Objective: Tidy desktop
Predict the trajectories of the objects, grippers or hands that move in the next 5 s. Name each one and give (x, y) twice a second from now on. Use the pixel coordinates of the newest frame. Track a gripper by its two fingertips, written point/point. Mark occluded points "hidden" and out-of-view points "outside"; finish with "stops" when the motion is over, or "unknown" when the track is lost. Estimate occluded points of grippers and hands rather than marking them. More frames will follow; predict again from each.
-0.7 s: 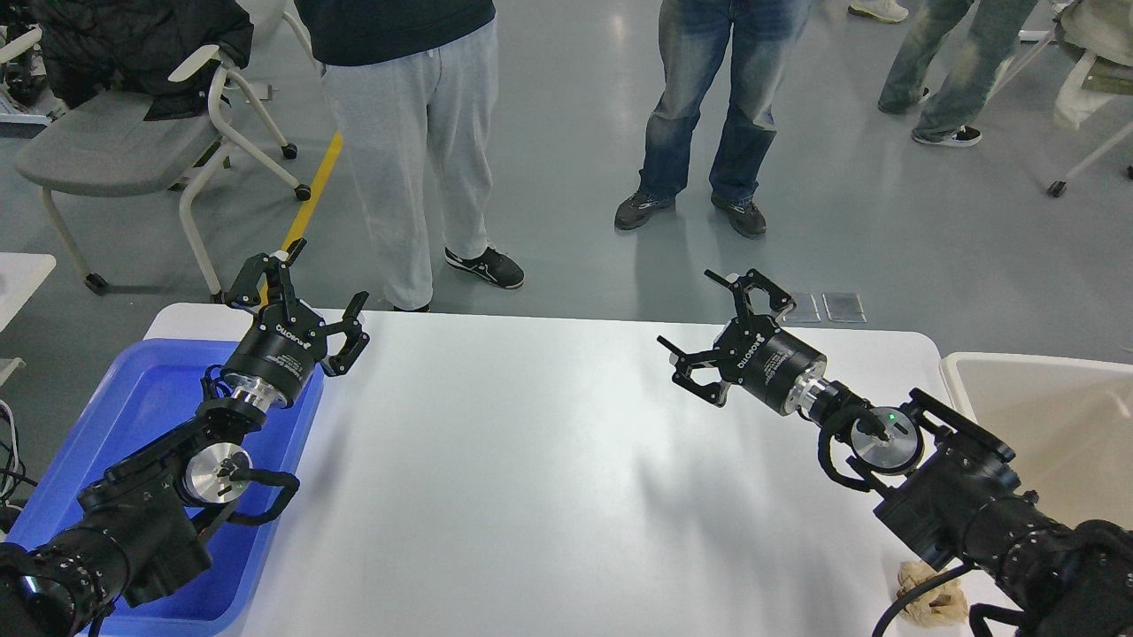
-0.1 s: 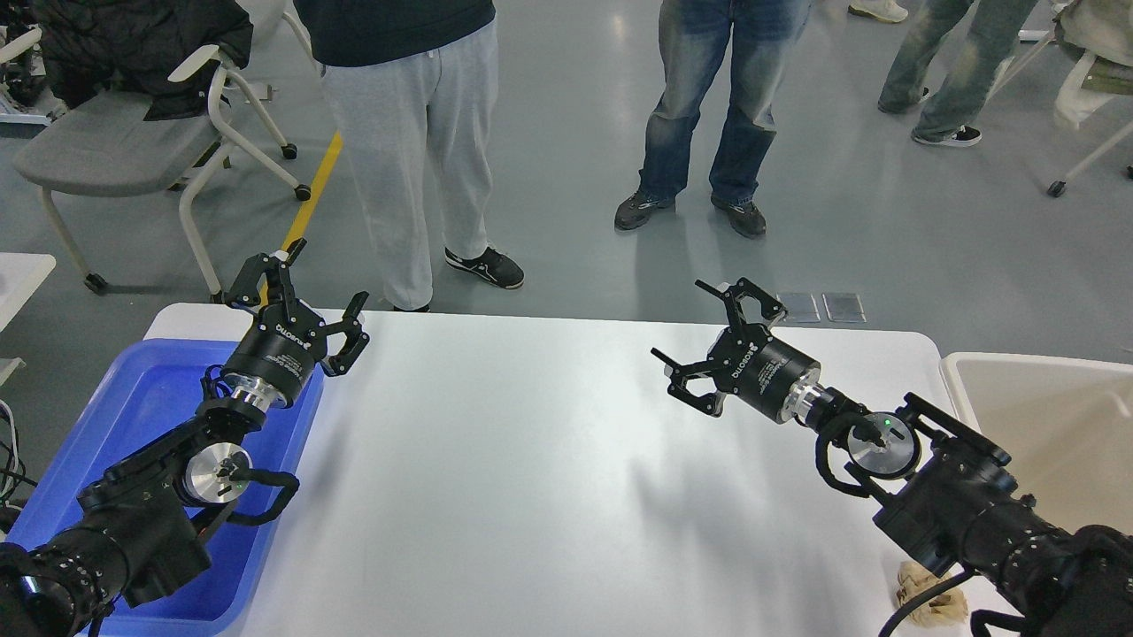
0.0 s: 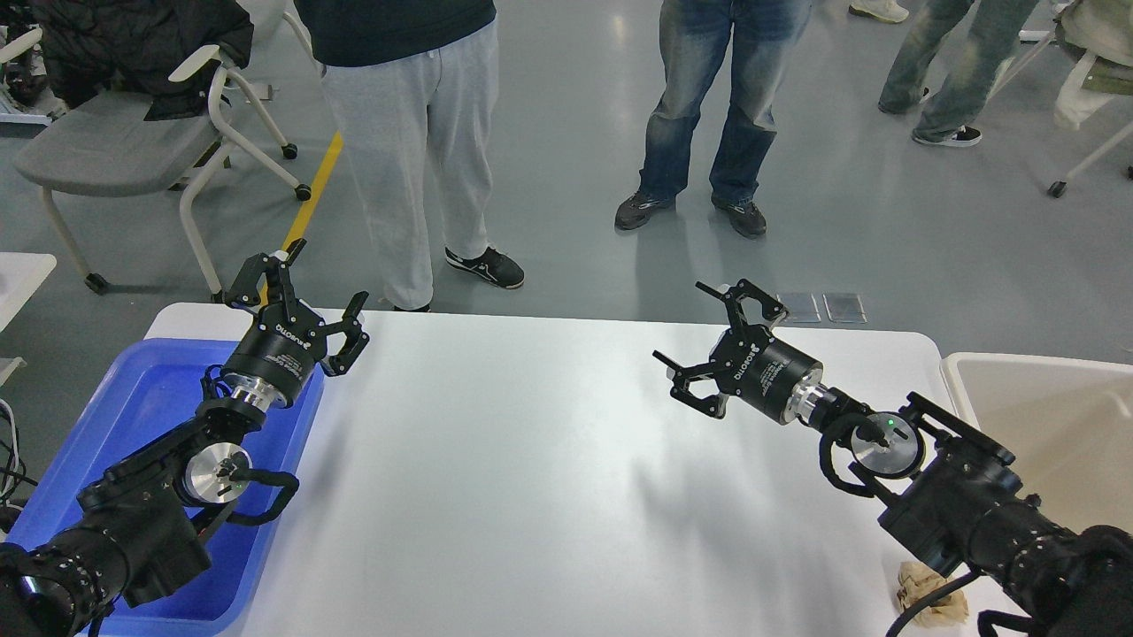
crumpled brown paper ball: (931, 593) (931, 593) (931, 593) (931, 593) (931, 593) (931, 593) (931, 593) (931, 593) (928, 591) (922, 590) (942, 566)
robot's right gripper: (707, 284)/(668, 346) (762, 255)/(732, 326) (821, 263)/(813, 341) (943, 349)/(980, 411) (979, 459)/(1046, 505) (941, 505)/(1008, 546) (900, 531)/(964, 566) (897, 560)/(963, 590) (891, 567)/(955, 594) (905, 574)/(905, 574) (922, 560)/(922, 560)

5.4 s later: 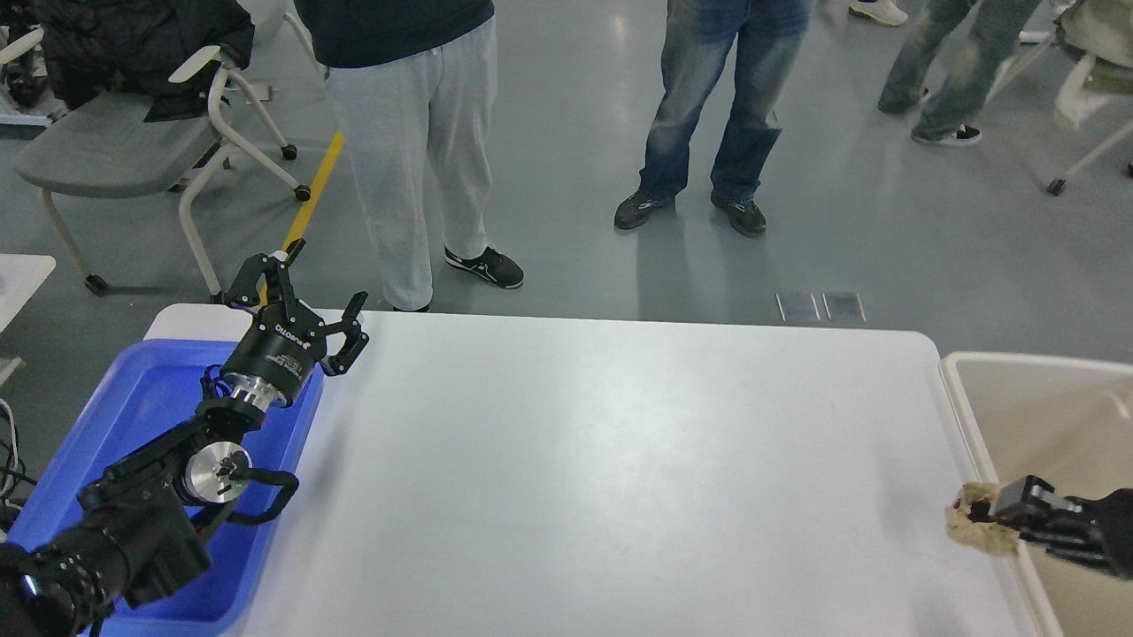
crumpled brown paper ball: (983, 518) hidden hidden hidden (1126, 472) (1108, 488) (1091, 494) hidden hidden hidden hidden
robot's right gripper: (971, 496)/(971, 496) (1101, 386)/(1101, 386) outside outside outside (1131, 490)/(1131, 490) (1123, 462)/(1101, 529) (1110, 442)/(1086, 507) (1087, 349)/(1035, 405) (970, 214)/(904, 268) (831, 230)/(770, 278)

